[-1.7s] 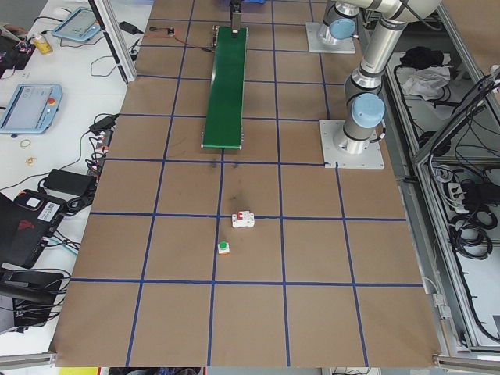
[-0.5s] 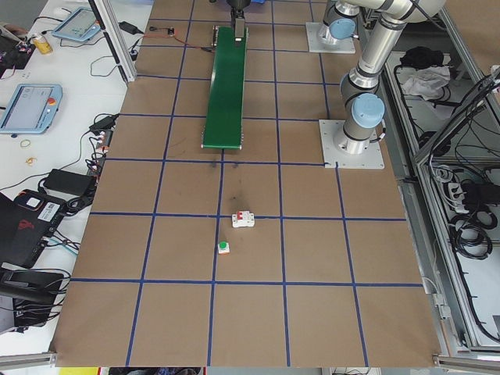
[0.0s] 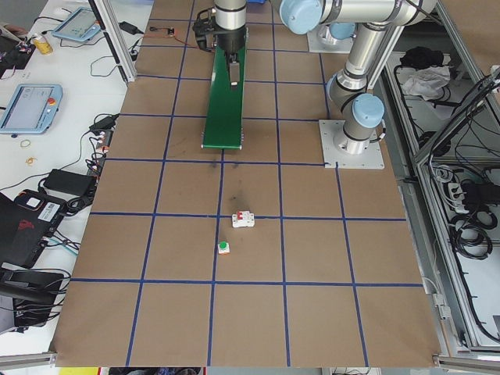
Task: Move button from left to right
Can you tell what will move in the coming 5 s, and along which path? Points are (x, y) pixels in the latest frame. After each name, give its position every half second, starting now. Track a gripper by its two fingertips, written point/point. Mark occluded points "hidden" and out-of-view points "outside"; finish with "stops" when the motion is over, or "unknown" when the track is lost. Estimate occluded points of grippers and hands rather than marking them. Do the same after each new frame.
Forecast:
white push button with green cap: (223, 248) (223, 248) (223, 248) (223, 248) (223, 248) (223, 248) (223, 248) (223, 248) (223, 248) (221, 245) (217, 239)
left gripper: (234, 88)/(234, 79) (238, 167)/(236, 156) (238, 226)/(235, 214) (233, 255)/(231, 242) (224, 256)/(224, 244) (218, 258)/(218, 246) (221, 261)/(221, 247) (223, 263)/(223, 248) (222, 262)/(223, 248) (220, 256)/(221, 245) (217, 248)/(218, 238)

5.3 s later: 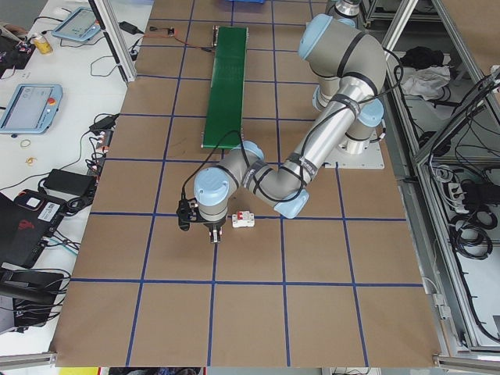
white push button with green cap: (215, 235) (206, 178) (214, 156) (221, 133) (228, 114) (228, 124) (228, 129) (228, 130) hidden hidden hidden
left gripper: (215, 242)/(216, 234) (210, 184)/(206, 177) (218, 159)/(212, 155) (226, 135)/(218, 133) (233, 115)/(223, 114) (233, 124)/(223, 123) (234, 129)/(223, 128) (234, 130)/(223, 129) (236, 128)/(220, 127) (240, 125)/(216, 123) (240, 118)/(217, 112)

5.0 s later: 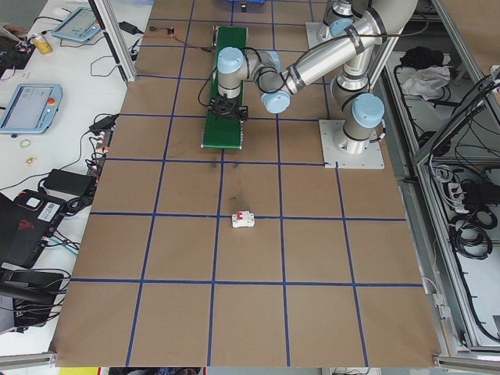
white push button with green cap: hidden hidden (233, 79) (234, 70) (235, 62) (235, 54) (236, 47) hidden hidden hidden hidden
left gripper: (241, 120)/(217, 114) (233, 94)/(218, 86) (228, 73)/(221, 64) (232, 60)/(227, 52) (234, 54)/(230, 46) stops
right gripper: (244, 12)/(244, 5) (243, 18)/(243, 11) (242, 23)/(242, 16) (240, 25)/(240, 19) (239, 28)/(239, 22) (238, 34)/(238, 28) (237, 42)/(237, 35) (237, 37)/(237, 32) (237, 32)/(237, 28) outside outside

